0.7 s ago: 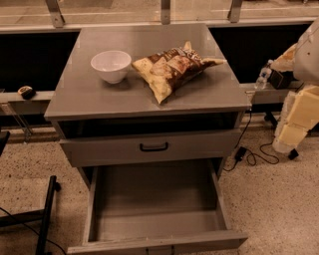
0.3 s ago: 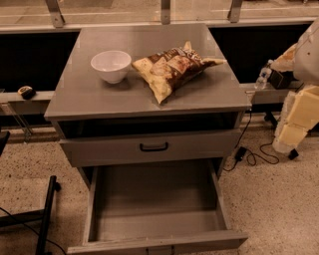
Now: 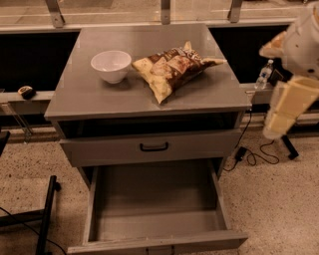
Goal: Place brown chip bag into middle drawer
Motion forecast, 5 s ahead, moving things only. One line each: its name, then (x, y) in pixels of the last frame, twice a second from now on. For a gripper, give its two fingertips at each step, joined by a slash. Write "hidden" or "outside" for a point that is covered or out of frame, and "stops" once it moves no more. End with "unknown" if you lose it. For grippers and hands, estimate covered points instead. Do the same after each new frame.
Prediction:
brown chip bag: (172, 71) (172, 71) (172, 71) (172, 71) (170, 72) (185, 69) (211, 77) (225, 90) (216, 102) (202, 140) (189, 169)
robot gripper: (260, 52)/(271, 136) (203, 34)/(225, 109) (167, 41)/(193, 100) (151, 59)/(172, 99) (149, 74)/(161, 96) (166, 67)/(169, 74) (190, 57)/(193, 65) (207, 55)/(210, 65) (202, 65)/(206, 75) (192, 98)/(196, 109) (180, 128)/(185, 139)

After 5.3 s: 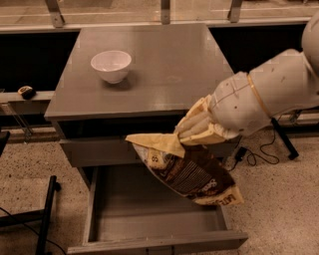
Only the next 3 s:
brown chip bag: (183, 169) (176, 192) (169, 215) (168, 214) (168, 214) (163, 215) (150, 218)
robot gripper: (175, 130)/(180, 141) (167, 161)/(171, 171) (159, 193)/(161, 200) (156, 195)/(158, 202) (155, 196)/(157, 203) (155, 194)/(157, 206) (155, 188)/(156, 214)

